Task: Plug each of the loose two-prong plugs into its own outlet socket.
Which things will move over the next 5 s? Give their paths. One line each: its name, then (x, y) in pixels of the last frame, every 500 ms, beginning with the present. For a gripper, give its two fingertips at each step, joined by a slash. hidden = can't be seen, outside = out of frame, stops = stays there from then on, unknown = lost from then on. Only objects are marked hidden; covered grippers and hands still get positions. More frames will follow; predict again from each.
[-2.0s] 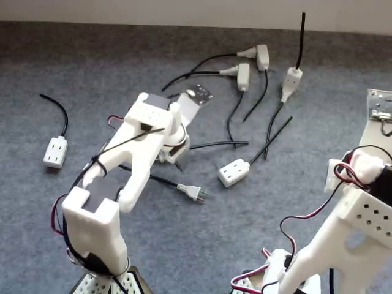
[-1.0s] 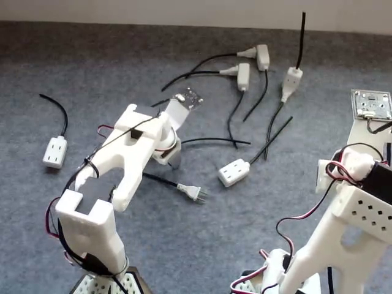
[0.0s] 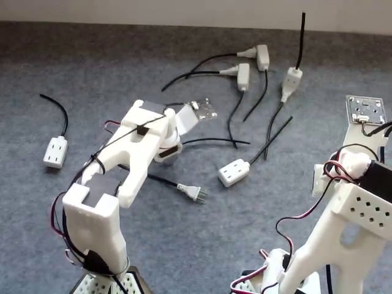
white two-prong plug with black cord: hidden hidden hidden hidden hidden (200, 78) (206, 92) (212, 106) (219, 114) (228, 123) (231, 133)
left gripper: (169, 159)/(164, 150) (173, 140)/(169, 131) (188, 109)/(184, 101) (215, 80)/(208, 74) (203, 67)/(193, 67) (208, 76)/(197, 76) (212, 88)/(204, 91) (217, 100)/(210, 106) (222, 106)/(217, 114) (232, 115)/(227, 123) (236, 125)/(230, 133)
right gripper: (341, 171)/(351, 174) (341, 171)/(351, 174) (341, 171)/(351, 174) (339, 172)/(349, 174) (328, 173)/(338, 175) (307, 168)/(317, 169) (289, 169)/(298, 169) (270, 169)/(280, 169) (259, 169)/(269, 167) (260, 164)/(269, 163) (261, 161)/(271, 160)

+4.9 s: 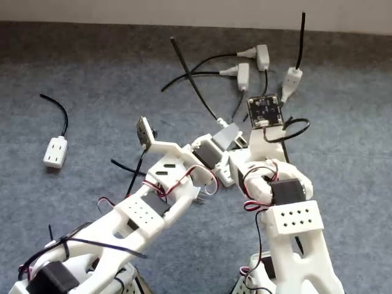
white two-prong plug with black cord: (231, 132) (230, 137) (232, 135) (234, 135) (235, 139) (238, 145) (241, 152) (245, 154) (230, 146) hidden hidden
left gripper: (236, 124)/(230, 132) (238, 128)/(232, 136) (240, 125)/(234, 133) (242, 125)/(236, 133) (244, 131)/(238, 138) (247, 134)/(241, 142) (251, 140)/(245, 148) (254, 143)/(249, 151) (244, 146)/(229, 138) (234, 158)/(224, 152) (233, 167)/(225, 164)
right gripper: (260, 162)/(269, 161) (268, 154)/(278, 154) (283, 155)/(293, 156) (286, 158)/(296, 158) (277, 157)/(287, 157) (277, 157)/(287, 157) (281, 159)/(291, 159) (299, 160)/(309, 162) (307, 171)/(316, 174) (306, 175)/(316, 178) (306, 176)/(316, 178)

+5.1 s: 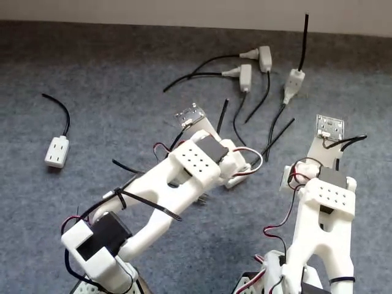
white two-prong plug with black cord: hidden hidden hidden hidden hidden hidden hidden hidden (241, 179) (242, 177) (226, 170)
white outlet socket with black cord: (236, 174) (236, 174) (236, 175) (236, 175) (235, 176) (236, 176) (238, 177) (242, 177) (245, 177) (245, 176) (238, 172)
left gripper: (233, 169)/(225, 165) (233, 168)/(225, 165) (233, 170)/(224, 166) (232, 171)/(224, 167) (234, 172)/(226, 168) (238, 172)/(229, 168) (242, 172)/(231, 168) (247, 173)/(232, 168) (241, 149)/(224, 146) (220, 89)/(202, 91) (213, 83)/(193, 85)
right gripper: (306, 176)/(316, 178) (306, 176)/(316, 178) (306, 176)/(316, 178) (306, 176)/(316, 178) (306, 176)/(316, 178) (308, 177)/(318, 179) (313, 179)/(323, 183) (320, 183)/(330, 187) (310, 179)/(324, 185) (272, 162)/(298, 173) (243, 158)/(270, 167)

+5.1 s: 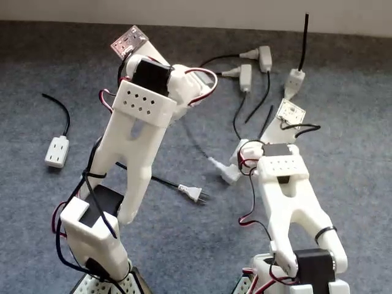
white two-prong plug with black cord: (222, 168) (217, 168) (217, 168) (219, 168) (231, 159) (258, 111) (270, 87) (272, 81) (273, 77) hidden hidden
white outlet socket with black cord: (236, 171) (233, 170) (233, 170) (234, 170) (246, 162) (275, 112) hidden hidden hidden hidden hidden
left gripper: (212, 84)/(192, 87) (212, 86)/(193, 89) (212, 88)/(194, 91) (212, 89)/(194, 92) (212, 91)/(194, 93) (212, 96)/(195, 100) (213, 98)/(195, 103) (213, 98)/(195, 103) (201, 91)/(183, 97) (149, 78)/(127, 86) (90, 89)/(67, 98)
right gripper: (238, 158)/(265, 167) (223, 153)/(250, 164) (214, 149)/(248, 165) (219, 157)/(247, 171) (239, 151)/(257, 163) (268, 104)/(285, 112) (280, 80)/(296, 87) (279, 73)/(296, 79) (272, 65)/(292, 72) (254, 60)/(279, 69) (241, 60)/(266, 69)

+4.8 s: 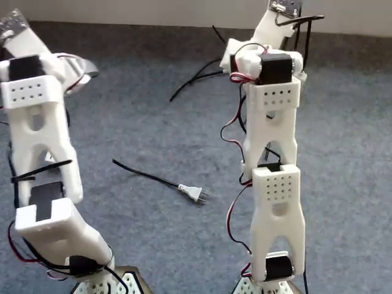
white outlet socket with black cord: (56, 152) (56, 152) (56, 152) (61, 152) (65, 151) (65, 152) (65, 153) (66, 153) (66, 153) (65, 154) hidden
left gripper: (98, 73)/(72, 85) (79, 114)/(58, 119) (63, 147)/(47, 146) (69, 149)/(43, 145) (84, 153)/(48, 149) (85, 153)/(48, 150) (86, 154)/(49, 150) (85, 156)/(48, 152) (87, 163)/(50, 158) (78, 164)/(55, 160) (89, 109)/(73, 109)
right gripper: (242, 60)/(267, 69) (240, 61)/(264, 69) (238, 61)/(262, 70) (238, 61)/(262, 70) (238, 61)/(262, 70) (238, 61)/(262, 70) (238, 61)/(262, 70) (238, 61)/(262, 70) (238, 61)/(262, 70) (238, 61)/(262, 70) (264, 52)/(290, 62)

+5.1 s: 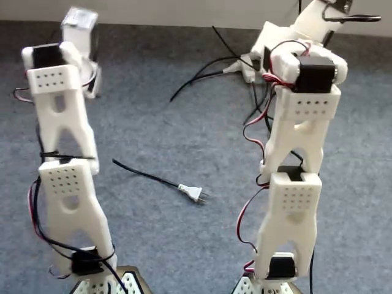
white outlet socket with black cord: hidden hidden (236, 143) (235, 153) stops
white two-prong plug with black cord: (192, 192) (192, 192) (192, 192) (192, 192) (192, 192) (192, 192) (192, 192) (193, 191) (196, 184) (198, 179) (200, 178)
left gripper: (92, 96)/(77, 96) (176, 125)/(162, 119) (241, 153)/(227, 140) (239, 160)/(225, 149) (241, 160)/(223, 148) (221, 170)/(211, 149) (203, 189)/(201, 169) (191, 202)/(195, 184) (196, 192)/(199, 180) (197, 185)/(199, 174) (198, 185)/(200, 174)
right gripper: (271, 50)/(296, 60) (307, 47)/(332, 59) (336, 44)/(360, 58) (336, 44)/(360, 58) (336, 44)/(360, 58) (336, 44)/(360, 58) (324, 43)/(349, 56) (315, 42)/(339, 55) stops

